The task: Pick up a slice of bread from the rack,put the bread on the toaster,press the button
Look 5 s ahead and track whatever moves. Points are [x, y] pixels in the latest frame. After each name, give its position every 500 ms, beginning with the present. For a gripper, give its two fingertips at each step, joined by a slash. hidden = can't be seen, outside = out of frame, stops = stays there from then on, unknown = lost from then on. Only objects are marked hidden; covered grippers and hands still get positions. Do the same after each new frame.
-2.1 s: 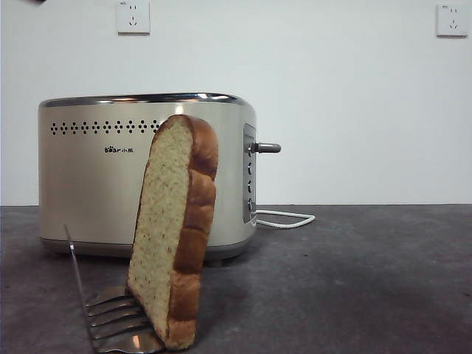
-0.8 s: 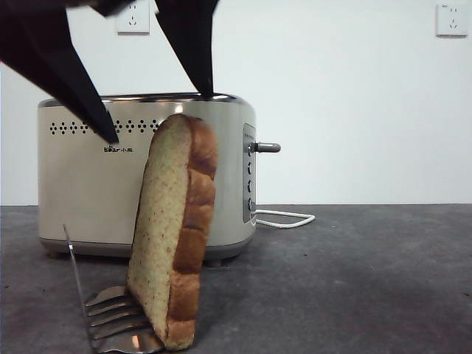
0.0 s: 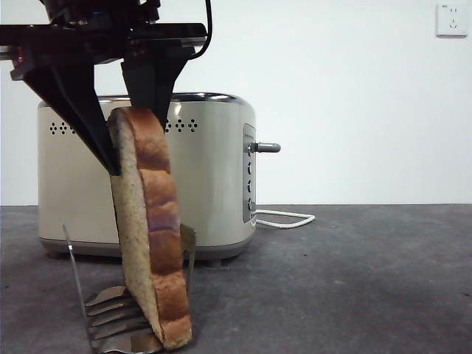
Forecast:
slice of bread: [150, 226] [151, 210] [130, 72] hidden hidden [159, 11] [160, 17] [147, 26] [133, 36] [131, 57] [140, 81]
left gripper: [116, 175]/[156, 155] [124, 159]/[142, 146] [80, 18]/[103, 4] outside outside outside outside outside outside outside [128, 63]/[136, 62]

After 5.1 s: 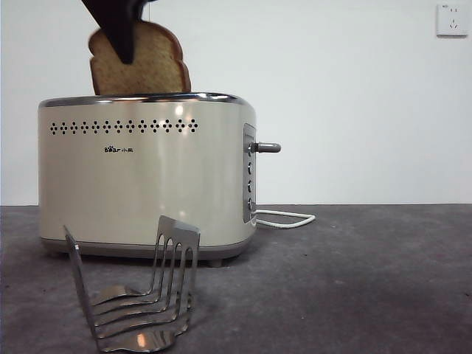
slice of bread: [141, 84] [144, 111] [140, 113] [140, 113] [140, 113] [140, 113] [140, 128] [140, 146] [140, 154] [140, 155] [140, 140]
grey toaster lever: [268, 148] [268, 148] [268, 148] [268, 148] [268, 148] [268, 148] [268, 162] [268, 180] [268, 194] [268, 195] [268, 178]
left gripper: [128, 63]/[136, 62] [133, 87]/[139, 84] [113, 13]/[118, 9] outside outside outside outside outside outside outside outside
right gripper: outside outside outside outside [345, 61]/[347, 65] [271, 104]/[273, 108] [269, 142]/[271, 146] [265, 171]/[268, 174] [264, 185]/[266, 189] [264, 187]/[266, 191] [270, 158]/[272, 161]

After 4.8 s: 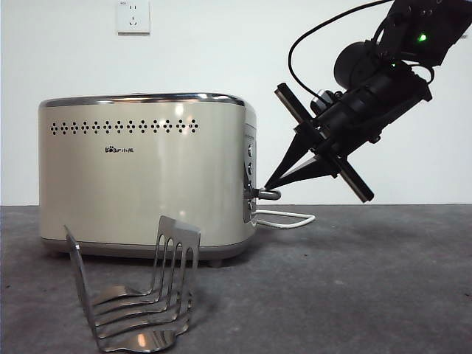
slice of bread: [140, 155] [140, 114] stops
grey toaster lever: [268, 195] [268, 149] stops
right gripper: [265, 186]/[267, 190] [278, 111]/[280, 114] outside outside outside outside outside outside outside outside outside

